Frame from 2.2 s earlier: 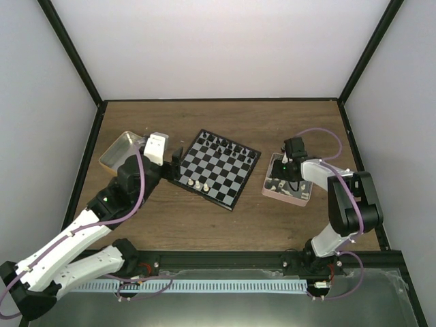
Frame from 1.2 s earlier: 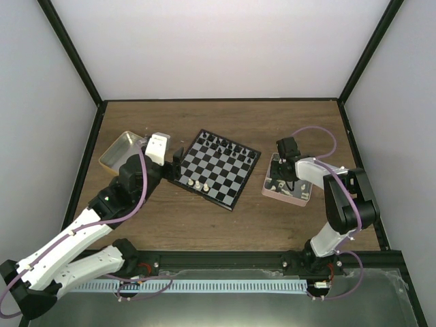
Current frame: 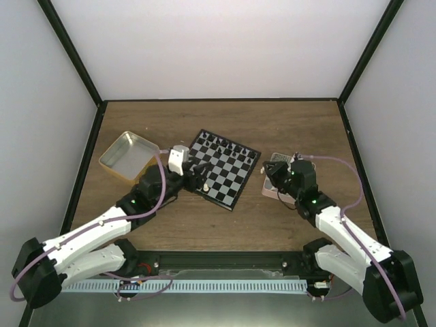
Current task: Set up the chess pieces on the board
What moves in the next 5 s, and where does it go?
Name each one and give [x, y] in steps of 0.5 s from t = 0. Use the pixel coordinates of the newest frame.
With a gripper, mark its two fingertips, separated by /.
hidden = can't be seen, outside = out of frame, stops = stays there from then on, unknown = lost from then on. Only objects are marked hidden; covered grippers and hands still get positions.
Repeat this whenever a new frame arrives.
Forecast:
white chess piece: [262, 170] [241, 168] [228, 163] [223, 162] [221, 161] [221, 160] [220, 160] [215, 160] hidden hidden [183, 179]
left gripper: [209, 163]/[207, 174] [225, 172]/[224, 182] [223, 170]/[224, 179] [218, 165]/[223, 170] [217, 162]/[222, 166] [218, 161]/[221, 163] [218, 161]/[220, 163] [212, 160]/[214, 163] [193, 168]/[194, 172] [181, 174]/[181, 178] [184, 176]/[182, 180]
right gripper: [264, 171]/[264, 166] [242, 169]/[243, 164] [230, 164]/[230, 159] [225, 162]/[224, 157] [223, 161]/[223, 156] [223, 160]/[222, 156] [224, 161]/[223, 154] [237, 164]/[235, 152] [248, 168]/[246, 155] [253, 171]/[253, 158] [252, 172]/[252, 158]

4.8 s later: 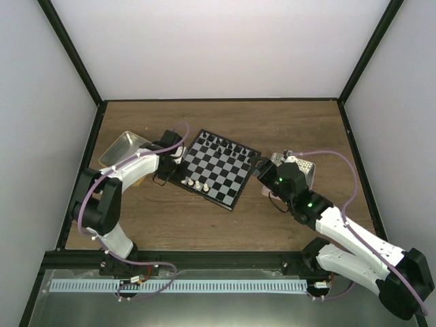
white chess piece: hidden hidden hidden [279, 167] [278, 166] hidden hidden hidden hidden hidden [208, 159]
left gripper: [183, 176]/[182, 180] [185, 175]/[181, 181] [185, 158]/[183, 168] [182, 133]/[178, 148] [183, 133]/[178, 149] [183, 134]/[178, 149] [183, 134]/[178, 149] [188, 137]/[184, 150] [195, 143]/[192, 153] [203, 149]/[201, 157] [209, 155]/[208, 160]
right gripper: [252, 172]/[252, 158] [252, 172]/[252, 158] [258, 172]/[259, 159] [274, 160]/[279, 148] [274, 162]/[278, 153] [275, 167]/[279, 160] [276, 169]/[278, 164] [277, 167]/[278, 163] [261, 165]/[262, 161] [230, 162]/[231, 159] [208, 161]/[209, 157]

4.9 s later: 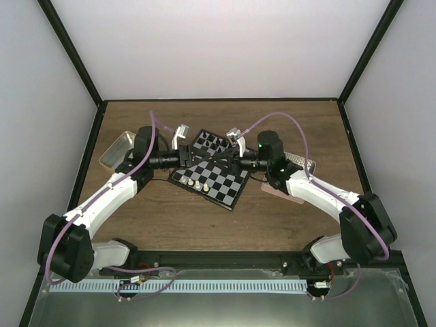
white chess piece: [208, 159] [208, 159] [207, 159] [212, 175] [217, 190] hidden hidden hidden hidden hidden [213, 193]
left gripper: [209, 155]/[208, 160] [209, 156]/[207, 160] [206, 157]/[206, 160] [212, 172]/[211, 176] [219, 187]/[216, 192] [216, 192]/[213, 195] [215, 191]/[213, 195] [215, 191]/[213, 195] [215, 191]/[212, 195] [215, 188]/[212, 194] [211, 158]/[207, 173]
right gripper: [208, 161]/[209, 157] [208, 162]/[210, 156] [211, 165]/[213, 155] [233, 167]/[236, 156] [255, 170]/[259, 156] [257, 171]/[261, 157] [257, 172]/[261, 158] [256, 172]/[260, 158] [256, 172]/[260, 158] [259, 171]/[262, 157] [273, 174]/[277, 162]

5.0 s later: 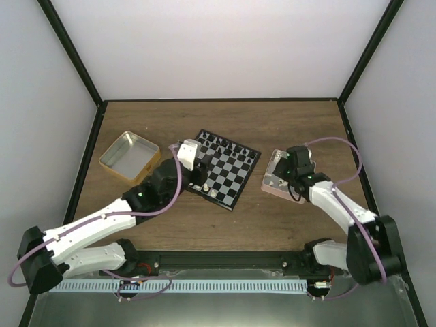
white chess piece: hidden hidden hidden hidden hidden [264, 147] [238, 160] [227, 162] [226, 157] hidden [208, 155]
left gripper: [211, 156]/[207, 172] [203, 153]/[200, 170] [204, 153]/[200, 170] [204, 155]/[201, 171] [206, 156]/[202, 172] [205, 147]/[201, 159] [218, 153]/[216, 162] [227, 158]/[226, 162] [225, 153]/[224, 157] [219, 148]/[218, 152] [210, 149]/[208, 154]
right gripper: [274, 174]/[279, 162] [271, 171]/[275, 161] [272, 172]/[275, 165] [272, 172]/[274, 168] [272, 172]/[274, 168] [264, 151]/[265, 148] [238, 162]/[239, 158] [226, 165]/[228, 160] [222, 159]/[223, 154] [215, 155]/[217, 150] [212, 157]/[219, 147]

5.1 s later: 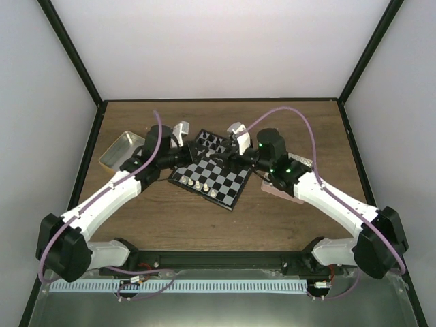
white chess piece: [208, 155] hidden hidden hidden hidden hidden [177, 176] stops
left gripper: [208, 151]/[206, 155] [180, 172]/[178, 176] [179, 173]/[177, 177] [179, 174]/[176, 178] [179, 173]/[176, 178] [179, 166]/[176, 175] [177, 151]/[175, 165] [177, 144]/[176, 161] stops
right gripper: [212, 159]/[220, 146] [224, 161]/[224, 151] [226, 160]/[225, 151] [228, 159]/[226, 151] [228, 160]/[227, 151] [237, 163]/[235, 153] [258, 171]/[260, 158] [267, 176]/[269, 163] [266, 178]/[269, 167] [269, 173]/[272, 163] [268, 170]/[274, 160]

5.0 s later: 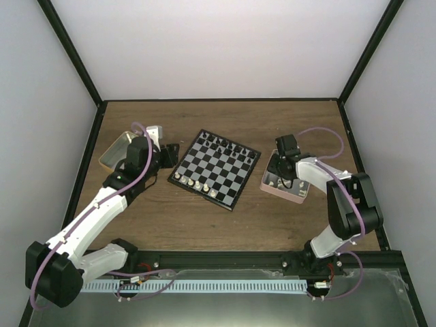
left gripper: [179, 144]/[177, 161] [179, 145]/[177, 161] [179, 145]/[177, 161] [179, 145]/[177, 161] [179, 145]/[177, 161] [179, 145]/[177, 161] [179, 145]/[177, 161] [179, 145]/[177, 161] [179, 145]/[177, 161] [184, 146]/[181, 161] [204, 146]/[201, 154]
right gripper: [268, 170]/[274, 159] [268, 168]/[274, 159] [269, 167]/[275, 159] [270, 165]/[276, 157] [271, 164]/[277, 156] [270, 165]/[275, 157] [271, 168]/[275, 161] [270, 170]/[273, 164] [269, 170]/[271, 165] [268, 164]/[270, 160] [239, 153]/[241, 149]

